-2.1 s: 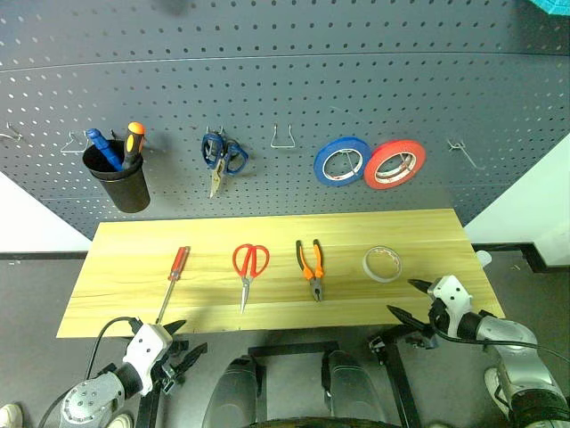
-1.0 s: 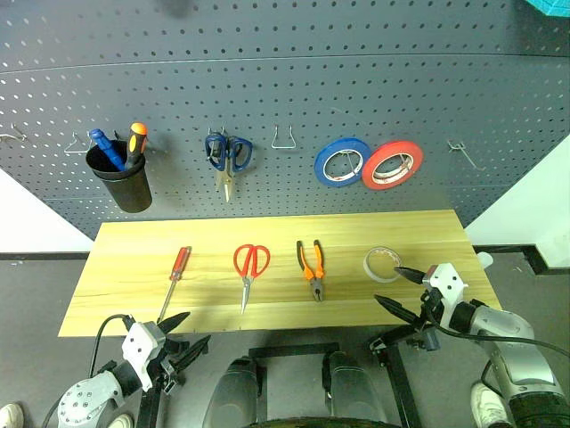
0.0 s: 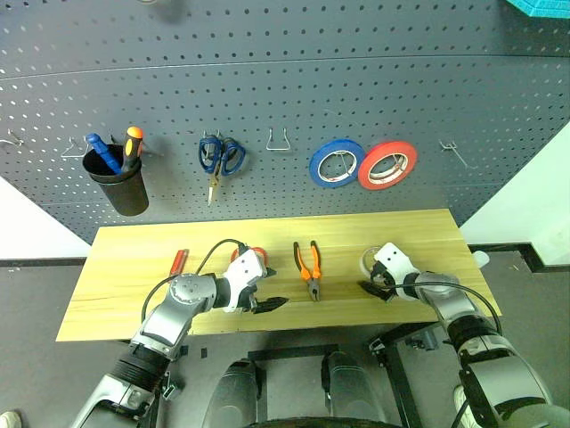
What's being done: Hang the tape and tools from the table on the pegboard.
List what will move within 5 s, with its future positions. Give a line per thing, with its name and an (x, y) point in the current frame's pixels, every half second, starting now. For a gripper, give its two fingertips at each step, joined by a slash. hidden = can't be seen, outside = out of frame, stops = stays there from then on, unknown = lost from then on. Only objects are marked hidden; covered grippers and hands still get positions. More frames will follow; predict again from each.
white tape roll: (379, 264) (377, 263) (419, 214) (453, 164) (432, 162) (429, 158) (430, 157) (428, 156) (422, 154) (423, 153) (430, 147)
orange and black pliers: (309, 270) (307, 271) (305, 270) (303, 269) (302, 269) (301, 269) (300, 269) (299, 268) (299, 260) (283, 224) (242, 125)
red scissors: (246, 275) (244, 276) (242, 276) (240, 276) (239, 276) (238, 276) (238, 276) (236, 277) (233, 277) (233, 276) (233, 271)
red screwdriver: (173, 282) (171, 284) (168, 286) (166, 289) (165, 289) (163, 290) (162, 291) (160, 292) (158, 293) (157, 292) (156, 286)
left gripper: (276, 272)/(289, 300) (274, 275)/(287, 303) (275, 260)/(290, 287) (276, 246)/(293, 272) (265, 246)/(281, 273) (216, 259)/(229, 284) (196, 267)/(208, 291) (194, 272)/(206, 296) (196, 269)/(209, 292) (187, 255)/(205, 275) (161, 245)/(189, 261)
right gripper: (358, 283)/(374, 263) (366, 276)/(371, 268) (402, 230)/(407, 223) (433, 185)/(439, 175) (405, 199)/(421, 180) (333, 262)/(349, 239) (296, 277)/(303, 252) (290, 274)/(291, 252) (296, 268)/(303, 261) (285, 242)/(296, 230) (242, 155)/(265, 126)

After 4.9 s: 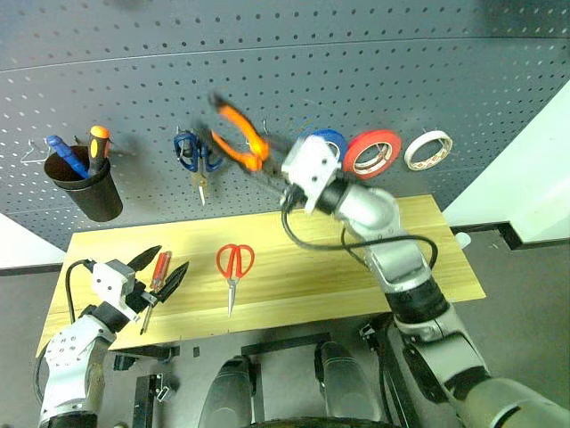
white tape roll: (428, 150) (438, 136) (441, 133) (442, 132) (450, 136) (455, 139) (456, 141) (455, 141) (455, 143) (462, 150) (452, 152)
orange and black pliers: (244, 140) (235, 66) (233, 69) (248, 99) (264, 105) (269, 108) (273, 110) (274, 110) (276, 111) (287, 113) (281, 118)
red scissors: (233, 273) (232, 265) (232, 263) (232, 263) (237, 261) (239, 261) (241, 261) (239, 262) (221, 235) (184, 168) (187, 149)
red screwdriver: (157, 287) (151, 280) (151, 278) (152, 277) (158, 274) (162, 273) (163, 272) (164, 272) (165, 271) (171, 270) (169, 274)
left gripper: (161, 246)/(189, 261) (160, 243)/(191, 259) (163, 246)/(192, 262) (166, 248)/(197, 263) (181, 263)/(214, 273) (224, 272)/(247, 277) (229, 277)/(247, 280) (229, 275)/(237, 277) (215, 251)/(222, 253) (187, 191)/(194, 193) (185, 170)/(198, 175)
right gripper: (245, 170)/(265, 140) (228, 95)/(261, 70) (217, 92)/(250, 65) (223, 126)/(259, 79) (274, 221)/(300, 164) (331, 266)/(343, 219) (342, 286)/(352, 242) (340, 288)/(350, 245) (328, 270)/(340, 224) (304, 240)/(318, 190) (304, 243)/(319, 193)

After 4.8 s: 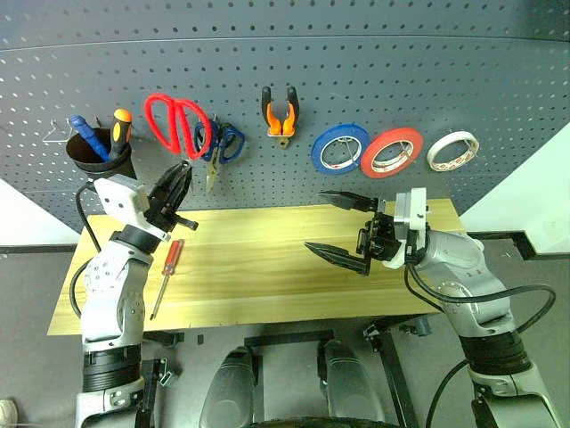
white tape roll: (452, 152) (451, 153) (446, 153) (442, 152) hidden hidden hidden (441, 152) (440, 153) (439, 156) (437, 160)
orange and black pliers: (281, 117) (281, 119) (277, 120) (273, 121) (276, 121) (280, 121) (281, 121) (277, 121) (274, 122) (275, 126) (276, 132)
red scissors: (181, 137) (196, 167) (202, 165) (208, 164) (205, 163) (210, 163) (208, 164) (201, 165) (200, 164) (203, 165) (205, 172)
red screwdriver: (168, 274) (169, 275) (167, 277) (164, 279) (138, 242) (106, 195) (50, 105) (66, 114) (101, 160) (108, 172) (112, 176)
left gripper: (184, 161)/(191, 165) (186, 182)/(207, 189) (169, 224)/(191, 230) (151, 267)/(175, 271) (133, 234)/(152, 239) (105, 193)/(118, 198) (39, 80)/(48, 86) (8, 48)/(36, 55) (62, 140)/(99, 153) (137, 243)/(165, 260) (174, 292)/(199, 309)
right gripper: (304, 243)/(318, 193) (305, 243)/(320, 193) (304, 261)/(315, 213) (303, 279)/(310, 233) (307, 247)/(317, 195) (312, 208)/(325, 147) (310, 194)/(323, 131) (309, 197)/(322, 136) (323, 228)/(336, 175) (354, 270)/(370, 231) (378, 286)/(399, 257)

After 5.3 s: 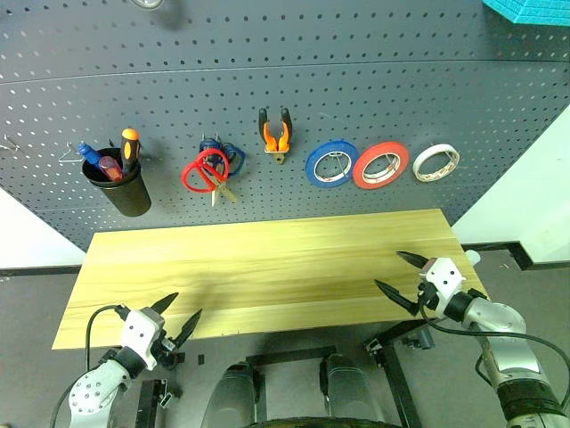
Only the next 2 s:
left gripper: (178, 292)/(202, 309) (187, 287)/(210, 304) (187, 295)/(210, 312) stops
right gripper: (374, 279)/(395, 251) (375, 286)/(398, 260) (376, 291)/(398, 264) stops

